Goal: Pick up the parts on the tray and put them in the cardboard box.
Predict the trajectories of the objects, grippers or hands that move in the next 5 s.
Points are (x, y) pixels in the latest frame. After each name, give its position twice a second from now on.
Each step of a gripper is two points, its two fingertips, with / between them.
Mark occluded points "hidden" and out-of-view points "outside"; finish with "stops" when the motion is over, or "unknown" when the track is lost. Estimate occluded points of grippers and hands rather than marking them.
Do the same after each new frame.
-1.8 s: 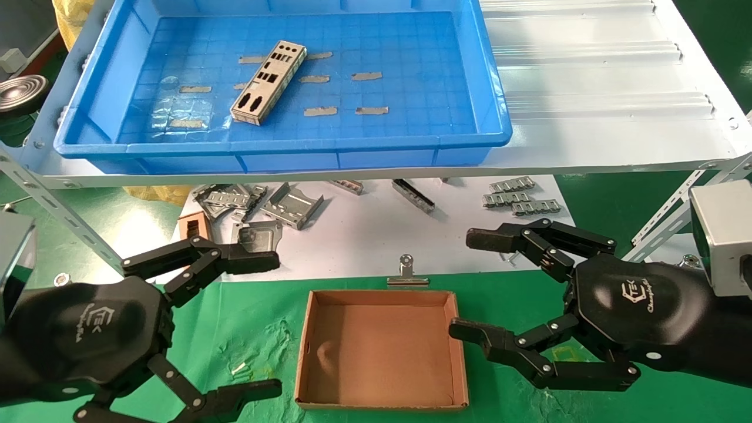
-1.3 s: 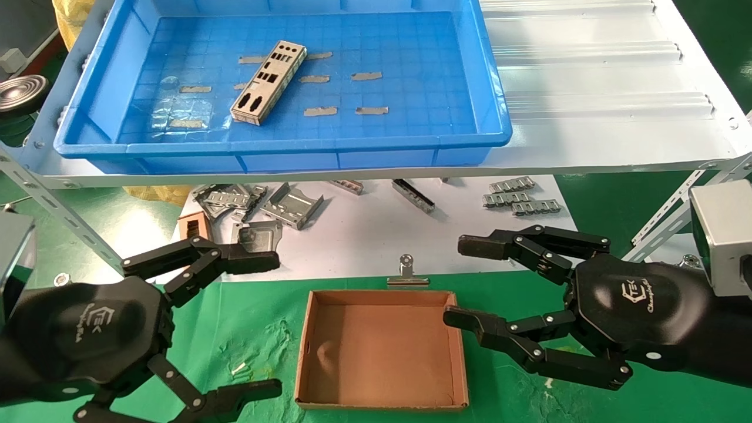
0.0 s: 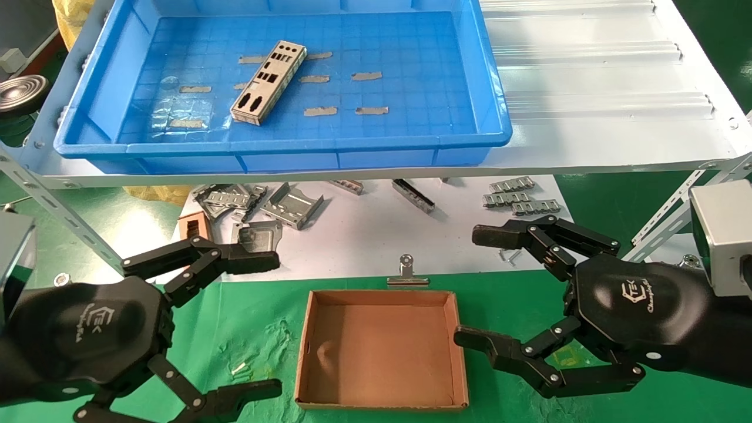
left gripper: (278, 261)/(281, 388) (278, 261)/(281, 388) (278, 261)/(281, 388) (278, 261)/(281, 388) (278, 261)/(281, 388) (275, 197)/(288, 306) (271, 118)/(297, 203) (267, 39)/(305, 101) (262, 42)/(304, 88) (257, 44)/(302, 77) (253, 43)/(295, 71)
right gripper: (472, 235)/(454, 336) (472, 235)/(454, 336) (472, 235)/(454, 336) (472, 235)/(454, 336) (466, 239)/(448, 327) (459, 249)/(446, 312) (452, 261)/(445, 296) (445, 273)/(444, 281) (446, 269)/(443, 284) (448, 262)/(442, 291) (458, 245)/(443, 314)

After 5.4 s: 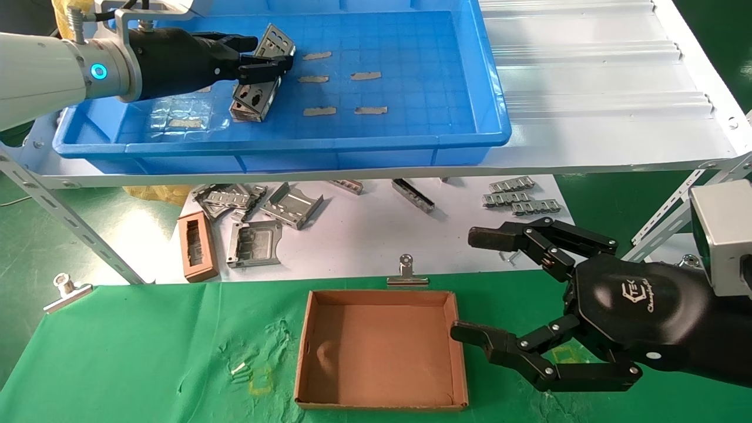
metal I/O shield plate: (263, 69) (251, 66) (251, 48) (260, 47) (291, 137) (329, 271) (362, 323) (384, 313) (385, 321) stops
left gripper: (257, 43)/(293, 62) (265, 39)/(289, 55) (262, 22)/(287, 39) (274, 19)/(297, 41) (312, 110)/(324, 147) (355, 247)/(356, 291) (388, 304)/(388, 340) (408, 296)/(410, 330) (405, 283)/(408, 337) (399, 302)/(405, 377) (394, 305)/(401, 388)

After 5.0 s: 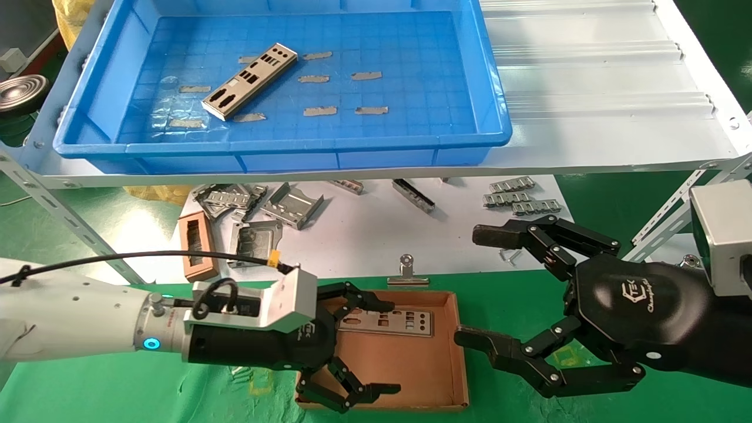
left gripper: (394, 305)/(401, 388) (361, 285)/(369, 375) (328, 264)/(337, 362) (297, 256)/(304, 370) (275, 265)/(277, 400) (278, 263)/(279, 394) (280, 262)/(281, 390) stops

